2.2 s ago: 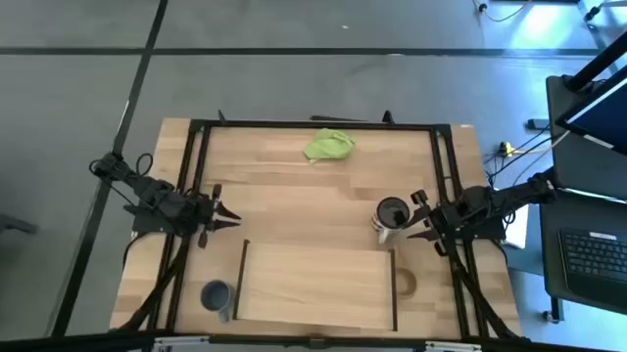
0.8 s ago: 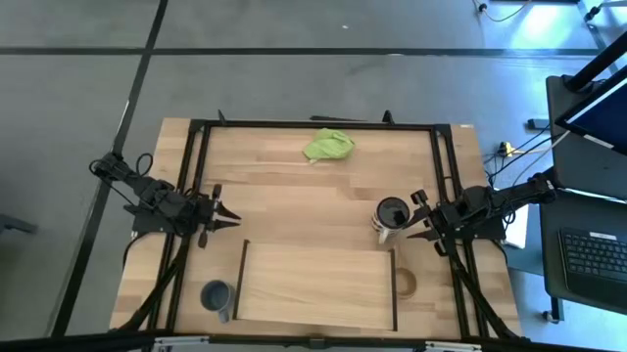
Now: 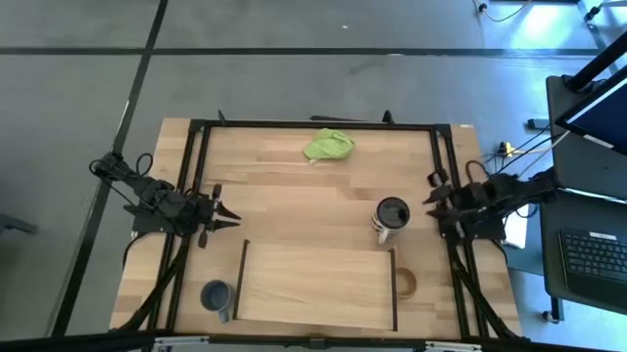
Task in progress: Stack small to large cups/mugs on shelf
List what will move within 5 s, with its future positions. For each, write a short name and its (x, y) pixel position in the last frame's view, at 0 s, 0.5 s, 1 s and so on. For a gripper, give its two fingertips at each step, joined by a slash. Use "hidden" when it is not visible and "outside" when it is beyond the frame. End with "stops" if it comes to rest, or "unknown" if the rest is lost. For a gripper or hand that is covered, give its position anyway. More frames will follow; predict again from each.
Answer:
robot's right gripper: (427, 212)/(423, 203) (447, 196)/(443, 187) (449, 195)/(444, 187) (462, 165)/(460, 156) (505, 142)/(501, 134) (537, 116)/(535, 108) (480, 129)/(481, 121) (450, 151)/(454, 145) (438, 200)/(444, 198) (427, 232)/(433, 230) (413, 239)/(419, 237)

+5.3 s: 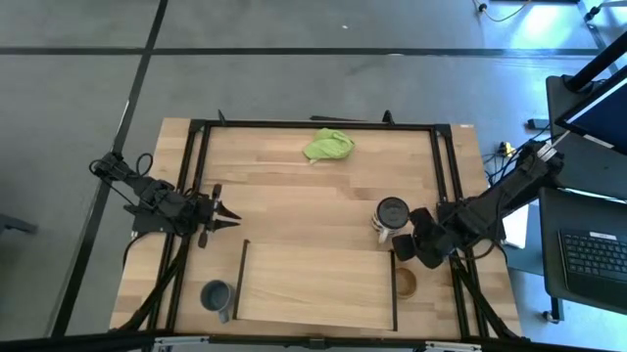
wooden cup with handle: (403, 279) (403, 279) (403, 279) (403, 279) (403, 277) (408, 270) (418, 256) (416, 251) (399, 257) (382, 262) (369, 279)
robot's right gripper: (400, 249)/(406, 247) (403, 262)/(412, 260) (412, 276)/(422, 273) (412, 279)/(421, 276) (414, 279)/(417, 277) (417, 275)/(419, 275) (441, 258)/(442, 258) (425, 249)/(426, 248) (397, 235)/(397, 233) (380, 243)/(379, 240) (365, 261)/(363, 259)

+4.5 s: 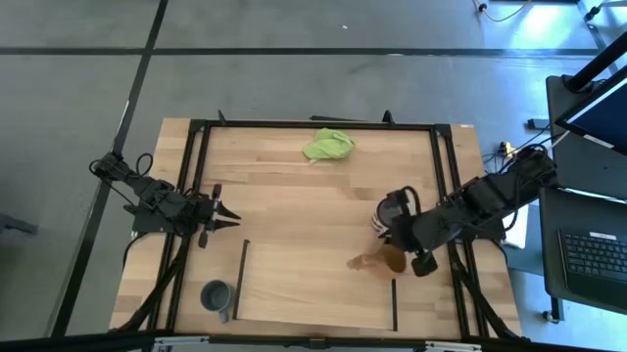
wooden cup with handle: (382, 262) (369, 279) (368, 284) (368, 286) (368, 283) (366, 279) (366, 279) (366, 279) (367, 281) (371, 288) (371, 288)
robot's right gripper: (380, 243)/(379, 240) (365, 261)/(363, 259) (369, 267)/(366, 265) (369, 278)/(364, 275) (358, 264)/(349, 257) (356, 288)/(355, 286) (332, 236)/(332, 236) (348, 234)/(348, 234) (355, 253)/(355, 253) (362, 262)/(362, 262) (339, 273)/(339, 272)

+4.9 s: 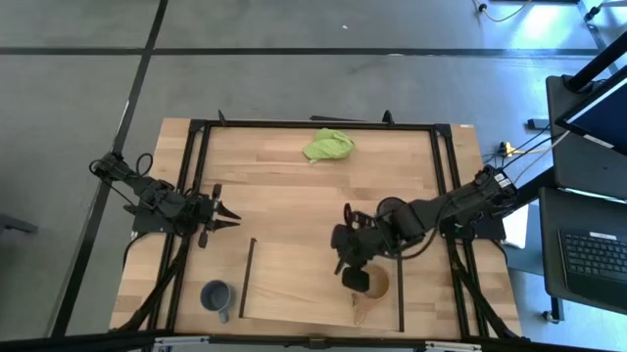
robot's left gripper: (241, 220)/(240, 224) (241, 220)/(240, 224) (241, 220)/(240, 224) (241, 220)/(240, 224) (241, 220)/(240, 224) (241, 220)/(240, 224) (241, 220)/(240, 224) (242, 216)/(241, 221) (240, 208)/(238, 212) (98, 250)/(97, 252) (110, 245)/(106, 247)
robot's right gripper: (340, 260)/(340, 260) (351, 301)/(351, 301) (349, 317)/(349, 316) (356, 317)/(356, 317) (360, 317)/(360, 317) (319, 312)/(316, 303) (318, 291)/(313, 278) (356, 185)/(360, 173) (359, 168)/(366, 158) stops

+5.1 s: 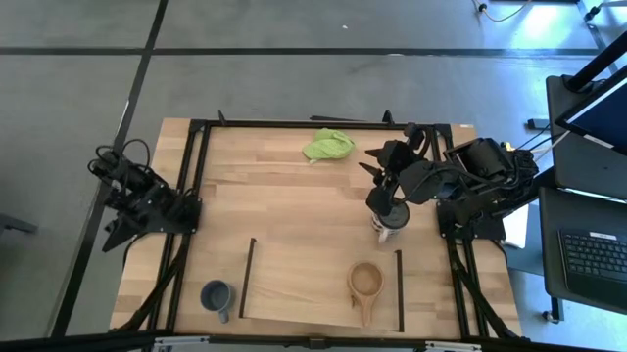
robot's left gripper: (106, 250)/(104, 251) (104, 249)/(102, 251) (187, 186)/(182, 188) (200, 160)/(196, 163) (217, 196)/(216, 201) (207, 230)/(206, 235) (212, 272)/(211, 277) (212, 283)/(213, 294) (210, 274)/(211, 288) (209, 287)/(211, 300) (209, 281)/(210, 286)

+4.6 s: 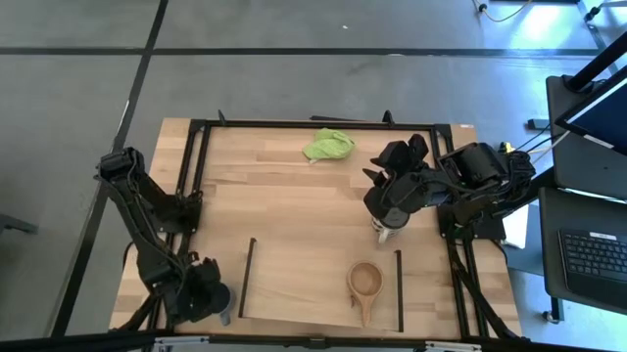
gray mug: (219, 300) (212, 298) (205, 295) (242, 273) (299, 256) (311, 264) (312, 277) (313, 290) (316, 292) stops
robot's left gripper: (209, 285)/(212, 297) (209, 283)/(210, 284) (201, 277)/(201, 277) (240, 249)/(240, 249) (300, 227)/(300, 227) (313, 251)/(313, 251) (318, 265)/(318, 265) (309, 267)/(309, 268) (313, 268)/(314, 270) stops
robot's right gripper: (364, 171)/(371, 162) (364, 169)/(371, 161) (364, 164)/(370, 156) (363, 166)/(370, 157) (363, 171)/(370, 162) (364, 164)/(371, 155) (361, 173)/(368, 164) (360, 176)/(367, 168) (349, 186)/(357, 179) (356, 176)/(364, 169) (356, 173)/(364, 166)

